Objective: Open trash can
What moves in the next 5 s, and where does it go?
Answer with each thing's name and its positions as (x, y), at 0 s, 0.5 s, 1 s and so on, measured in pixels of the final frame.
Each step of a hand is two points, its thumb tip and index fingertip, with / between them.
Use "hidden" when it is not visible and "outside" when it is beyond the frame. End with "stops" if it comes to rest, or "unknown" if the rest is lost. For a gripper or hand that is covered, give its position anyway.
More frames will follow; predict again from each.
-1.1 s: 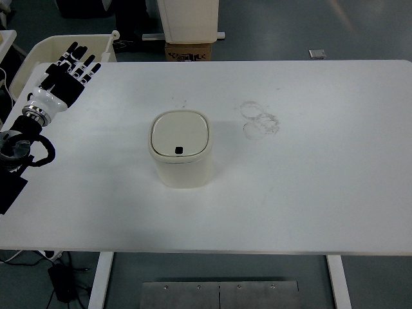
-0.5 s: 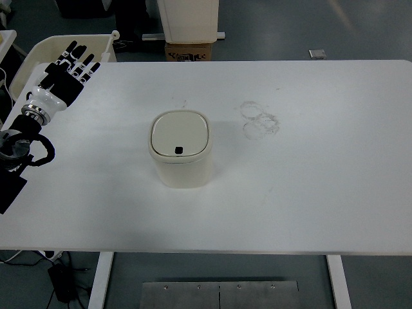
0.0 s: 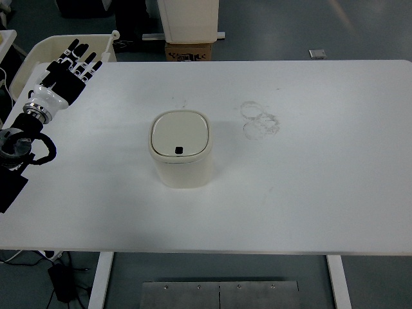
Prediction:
small cream trash can with hinged lid: (181, 149) (181, 149) (181, 149) (181, 149) (181, 149) (181, 149) (181, 149) (181, 149) (181, 149) (180, 140) (180, 135)
left black-and-white robot hand: (68, 63)/(77, 40) (55, 42)/(67, 18) (55, 27)/(79, 2) (122, 28)/(135, 18) (160, 86)/(171, 59) (162, 155)/(178, 119) (164, 180)/(178, 143) (166, 183)/(180, 147) (167, 186)/(181, 152) (174, 155)/(186, 117) (159, 62)/(166, 43)

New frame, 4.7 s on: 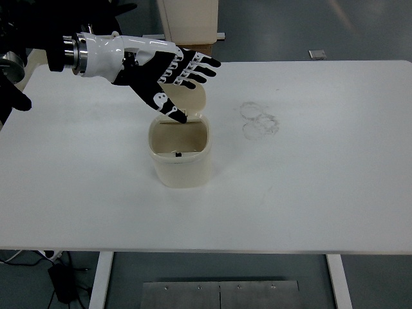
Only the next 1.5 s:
left black-and-white robot hand: (185, 121)/(194, 88) (143, 27)/(149, 16) (81, 22)/(96, 4) (64, 56)/(78, 32)

